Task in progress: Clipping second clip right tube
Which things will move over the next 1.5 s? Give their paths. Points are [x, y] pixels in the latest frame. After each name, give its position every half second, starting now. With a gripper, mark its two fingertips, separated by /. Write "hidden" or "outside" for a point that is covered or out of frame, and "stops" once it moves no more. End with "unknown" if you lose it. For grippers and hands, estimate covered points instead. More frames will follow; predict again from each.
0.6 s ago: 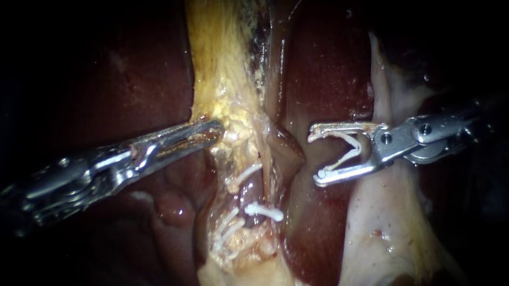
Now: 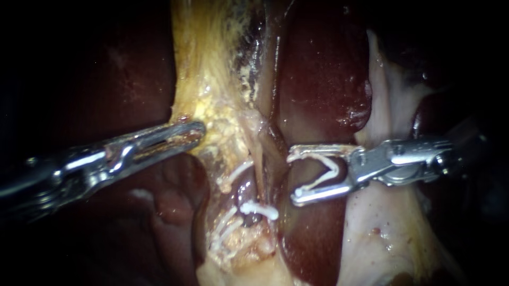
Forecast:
white surgical clip: [317, 172] [283, 186] [260, 195] [254, 197]
yellowish gallbladder: [218, 78] [211, 80] [207, 81] [207, 82]
left gripper: [204, 126]/[201, 138] [196, 130]/[194, 143] [193, 133]/[190, 146] [195, 135]/[192, 148]
right gripper: [289, 151]/[293, 200] [260, 168]/[260, 212] [241, 179]/[238, 219] [238, 182]/[232, 221]

